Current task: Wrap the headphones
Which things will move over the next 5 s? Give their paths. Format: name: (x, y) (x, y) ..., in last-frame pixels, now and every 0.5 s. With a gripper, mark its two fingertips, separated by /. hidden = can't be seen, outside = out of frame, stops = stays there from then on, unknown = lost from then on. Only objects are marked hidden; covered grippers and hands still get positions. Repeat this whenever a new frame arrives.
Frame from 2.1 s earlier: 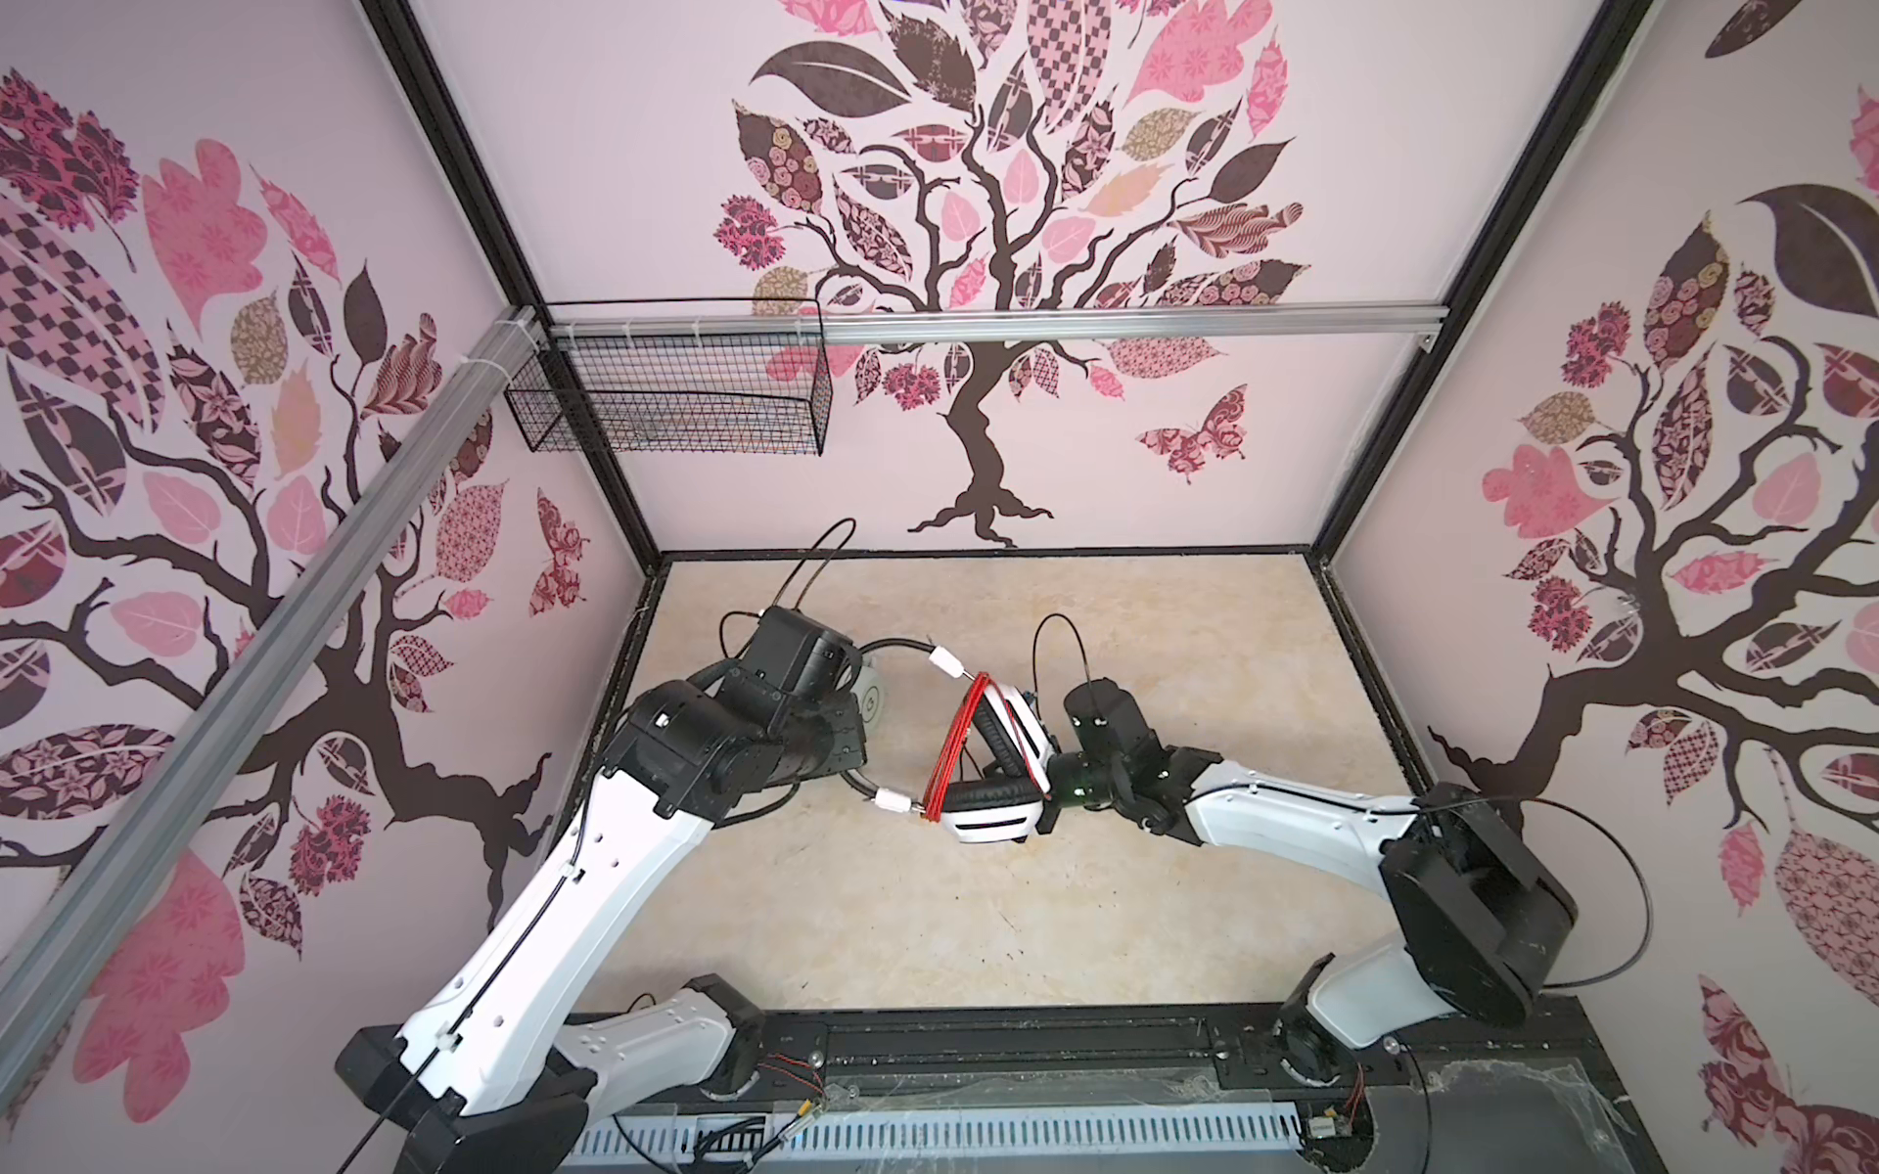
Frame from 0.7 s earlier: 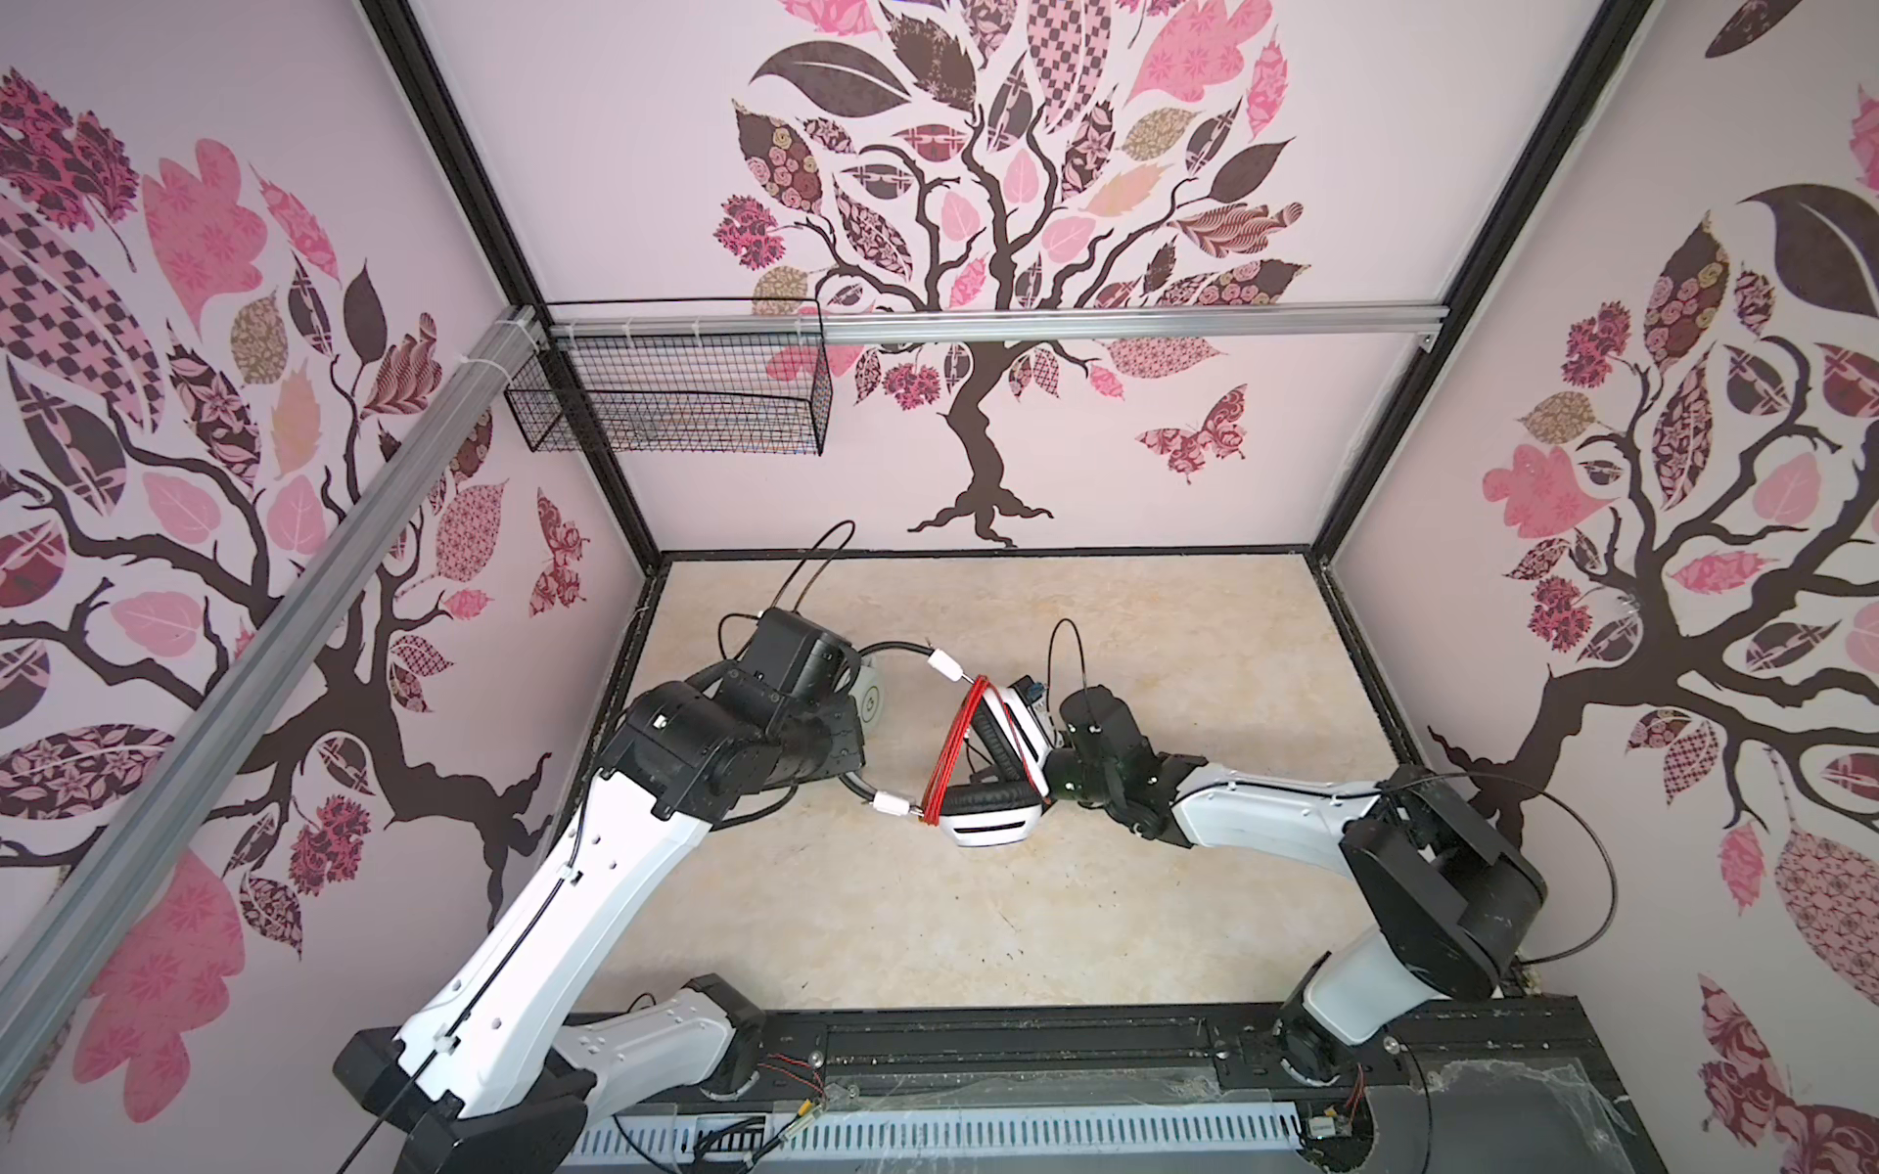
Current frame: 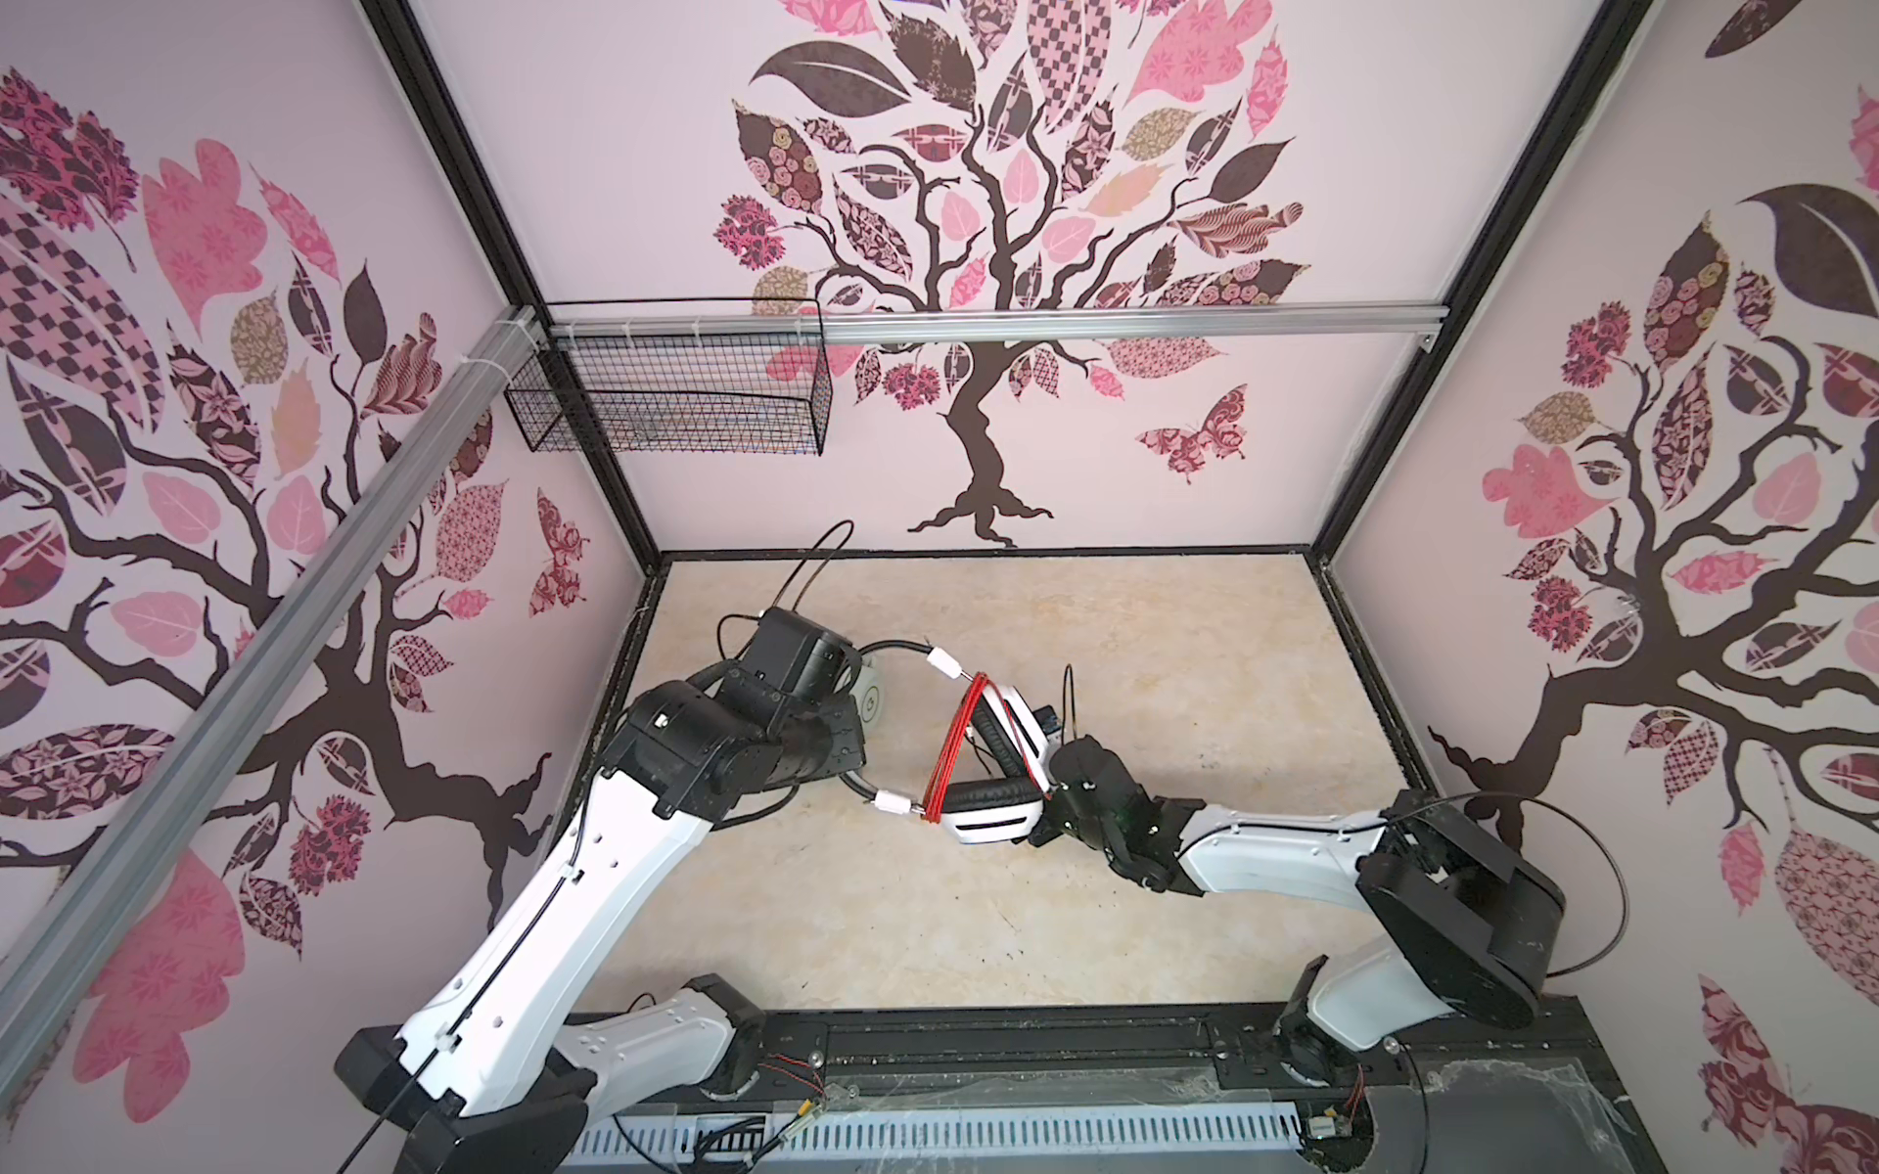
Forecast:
white and black headphones with red cable: (951, 745) (945, 737) (945, 745) (954, 703) (961, 673) (963, 660) (963, 660) (963, 663) (961, 665) (939, 662) (914, 692)
robot's left gripper: (841, 740)/(842, 740) (838, 733)/(839, 733) (836, 735)/(837, 735) (846, 728)/(847, 728) (843, 693)/(844, 692) (848, 702)/(849, 702) (850, 704)/(851, 703) (847, 706)/(848, 706) (848, 708)/(849, 707) (841, 704)/(842, 703) (797, 708)/(798, 708)
robot's right gripper: (989, 796)/(1036, 771) (979, 776)/(1025, 750) (972, 794)/(1013, 767) (1027, 791)/(1071, 758) (1018, 794)/(1064, 754) (953, 758)/(1003, 715) (932, 743)/(973, 708) (940, 724)/(977, 693) (956, 719)/(960, 716) (981, 755)/(985, 751) (978, 833)/(982, 827)

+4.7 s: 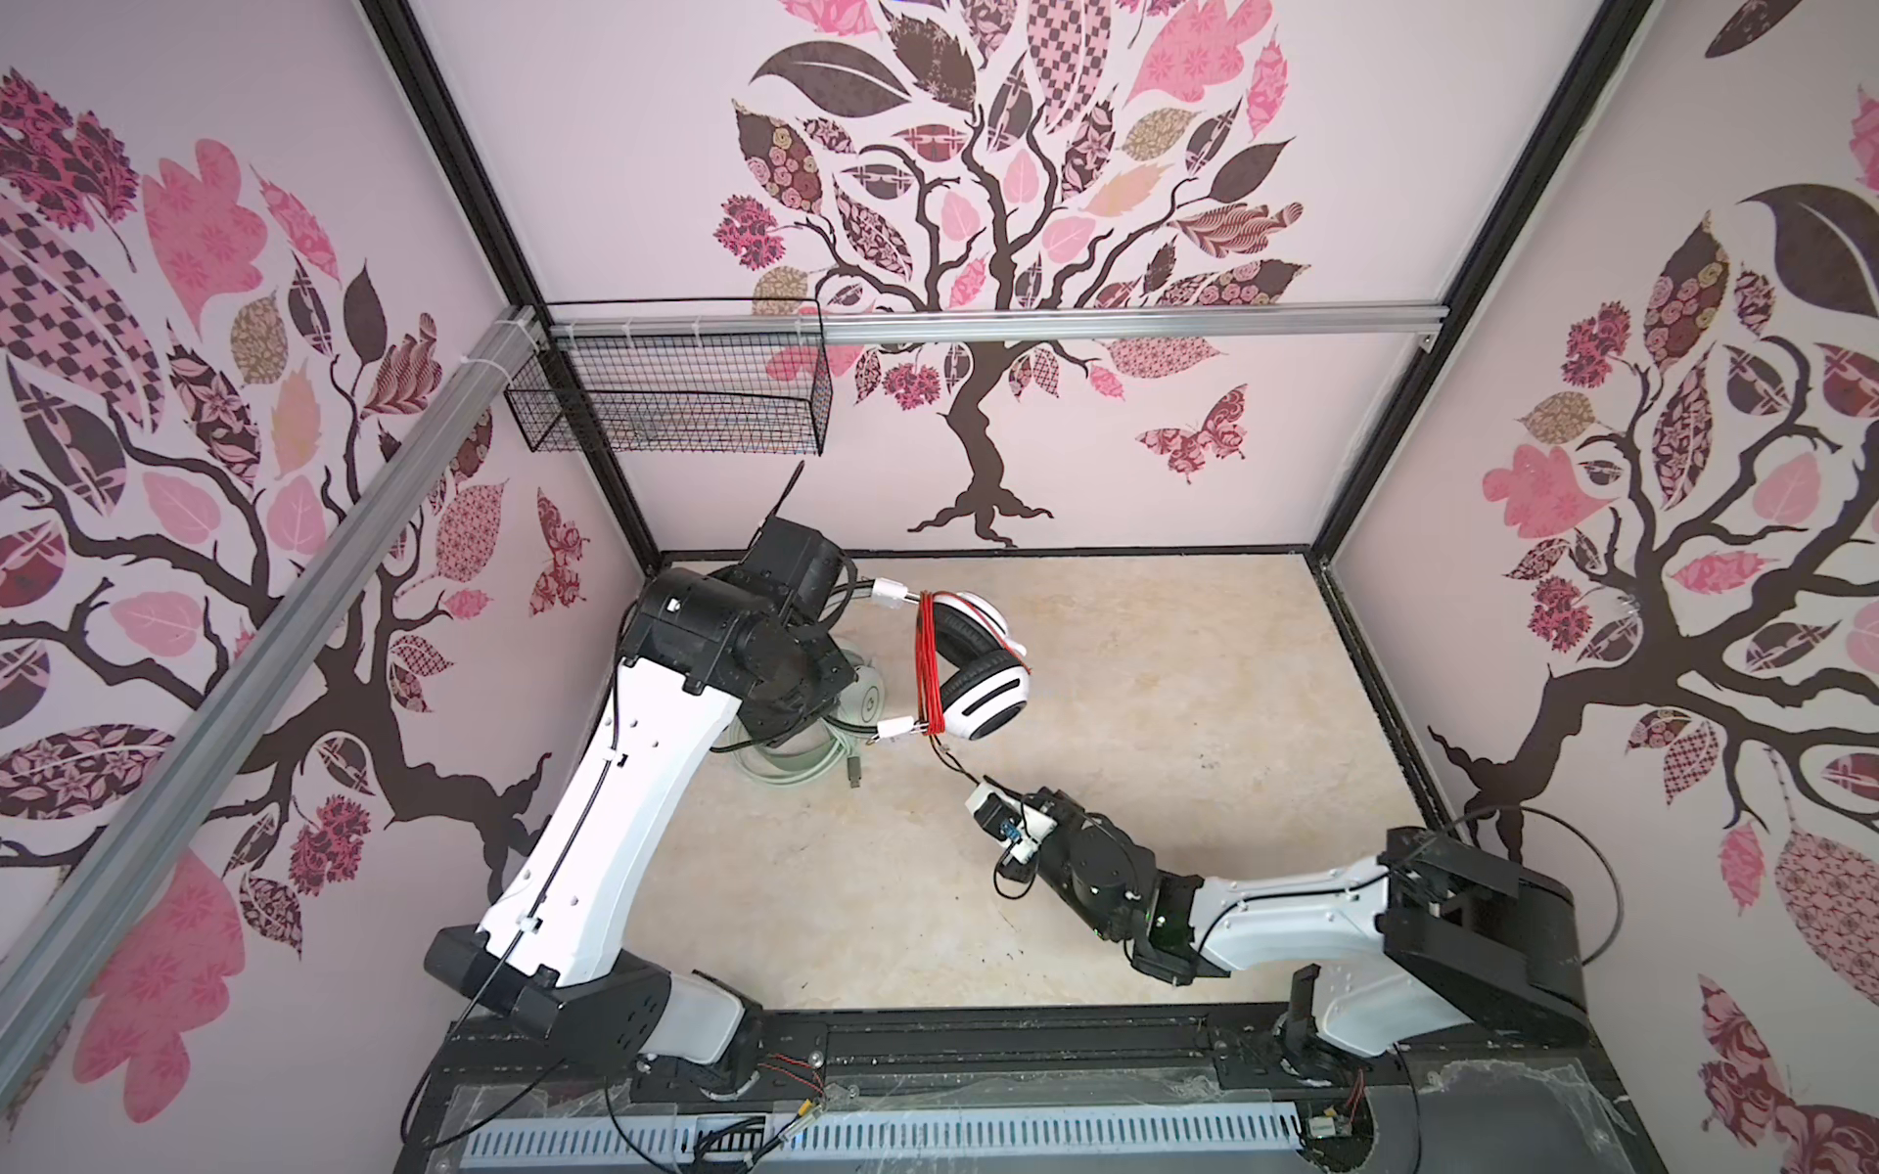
white and black headphones with red cable: (928, 660) (904, 713) (907, 732) (910, 751) (921, 817) (963, 856) (982, 880) (983, 896) (980, 916) (976, 927) (985, 891)
robot's left gripper: (818, 703)/(819, 703) (789, 731)/(790, 731) (807, 744)/(808, 743) (805, 765)/(806, 765) (818, 817)/(819, 817) (876, 835)/(877, 835) (893, 847)/(894, 848) (902, 856)/(903, 856) (903, 855)/(904, 855) (900, 866)/(900, 866) (901, 830)/(903, 831)
robot's right gripper: (980, 787)/(984, 782) (975, 842)/(978, 835) (961, 854)/(963, 847) (950, 849)/(952, 842) (971, 899)/(971, 892) (1012, 950)/(1012, 941) (1013, 950)/(1013, 941) (1010, 932)/(1009, 924) (1012, 918)/(1010, 899) (1027, 912)/(1025, 875) (1076, 861)/(1090, 829)

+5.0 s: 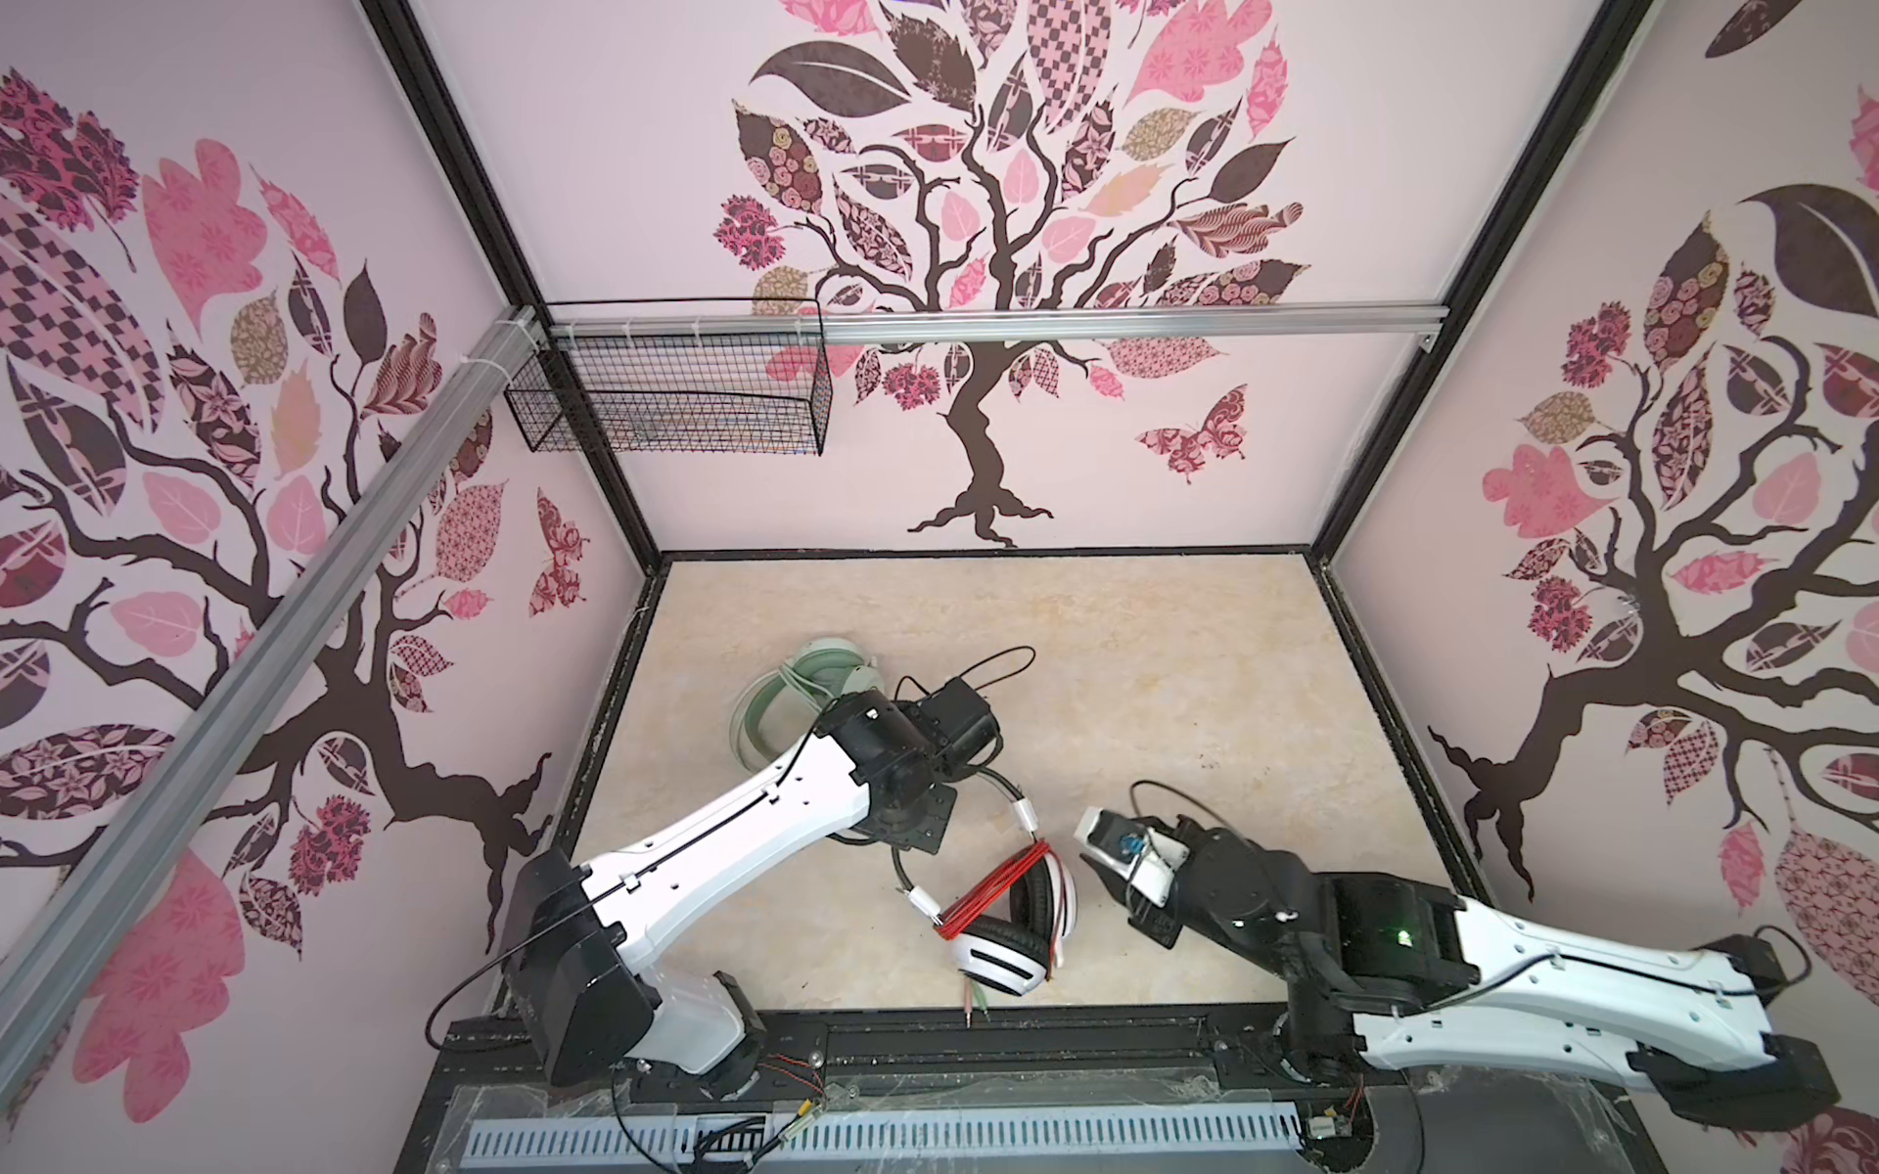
white and black headphones with red cable: (986, 886) (1019, 792) (1036, 728) (1036, 708) (1031, 700) (1020, 678) (1006, 695) (993, 718) (998, 741) (995, 757) (998, 757)
robot's left gripper: (902, 824)/(903, 825) (932, 745)/(933, 746) (928, 683)/(929, 683) (936, 673)/(937, 673) (930, 672)/(931, 672) (919, 690)/(919, 689) (917, 709)/(917, 708) (909, 743)/(909, 742) (917, 754)/(918, 753) (902, 755)/(931, 747) (874, 708)/(906, 697)
robot's right gripper: (1082, 854)/(1099, 821) (1134, 794)/(1158, 785) (1072, 802)/(1097, 796) (1027, 753)/(1053, 733) (1024, 788)/(1027, 785) (1020, 810)/(1024, 808) (1034, 816)/(1037, 814) (1028, 818)/(1032, 815) (1035, 821)/(1039, 817) (1018, 827)/(1021, 823) (1011, 842)/(1028, 819)

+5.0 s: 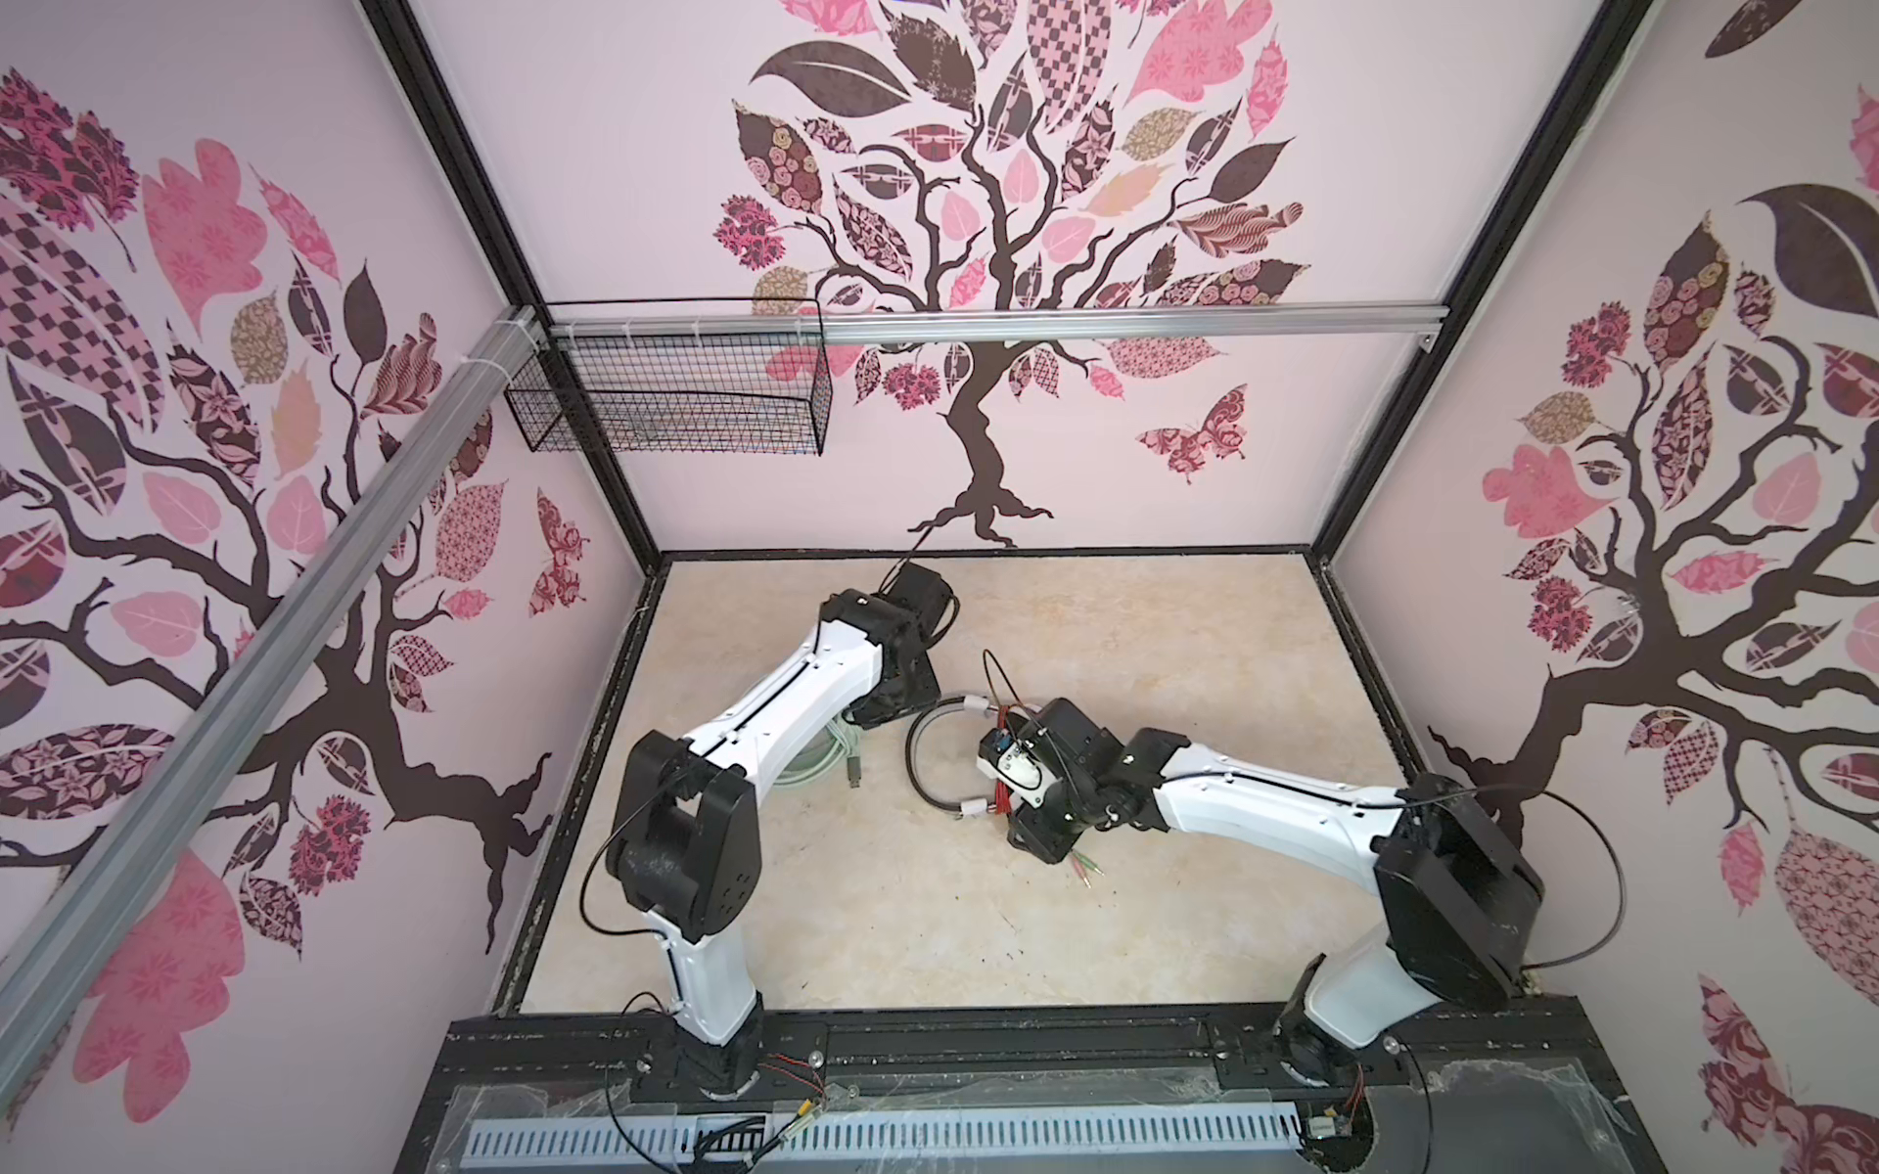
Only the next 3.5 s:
robot's left gripper: (877, 712)/(910, 701) (796, 642)/(862, 616) (720, 698)/(795, 670) (680, 722)/(745, 682) (657, 722)/(724, 681) (660, 738)/(725, 702) (703, 713)/(771, 697) unknown
robot's right gripper: (1010, 843)/(1027, 820) (1098, 709)/(1144, 686) (1204, 714)/(1277, 728) (1207, 736)/(1283, 742) (1201, 715)/(1277, 720) stops

